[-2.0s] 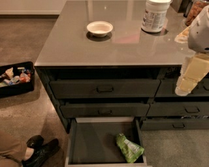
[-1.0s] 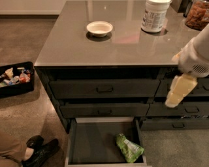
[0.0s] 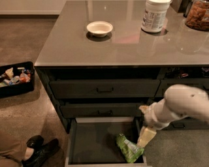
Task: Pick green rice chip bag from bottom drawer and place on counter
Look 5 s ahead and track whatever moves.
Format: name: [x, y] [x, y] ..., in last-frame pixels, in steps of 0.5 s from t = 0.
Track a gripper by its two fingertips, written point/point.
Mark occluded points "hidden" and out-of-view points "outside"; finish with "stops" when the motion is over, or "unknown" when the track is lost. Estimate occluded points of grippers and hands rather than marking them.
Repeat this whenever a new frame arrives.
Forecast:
robot gripper: [140, 146]/[140, 108] [137, 143]/[139, 106] [137, 142]/[140, 105] [136, 141]/[140, 109] [128, 145]/[131, 117] [120, 149]/[123, 123] [115, 149]/[120, 126] [119, 150]/[124, 132] [121, 152]/[126, 135] [122, 152]/[126, 138] [124, 150]/[127, 141]

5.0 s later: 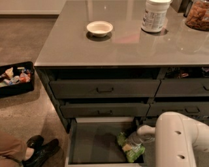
green rice chip bag: [131, 147] [134, 145] [140, 144] [147, 138] [157, 121] [165, 100] [168, 69] [156, 41] [143, 33] [135, 33] [135, 35]
robot gripper: [124, 150]/[127, 141] [128, 146]/[131, 138] [133, 145]/[135, 136] [140, 140]/[142, 128] [151, 125]/[152, 111] [159, 105]/[160, 89] [161, 76]/[162, 57] [147, 48]/[150, 25] [134, 38]/[137, 18] [126, 37]/[129, 19] [127, 38]/[129, 23]

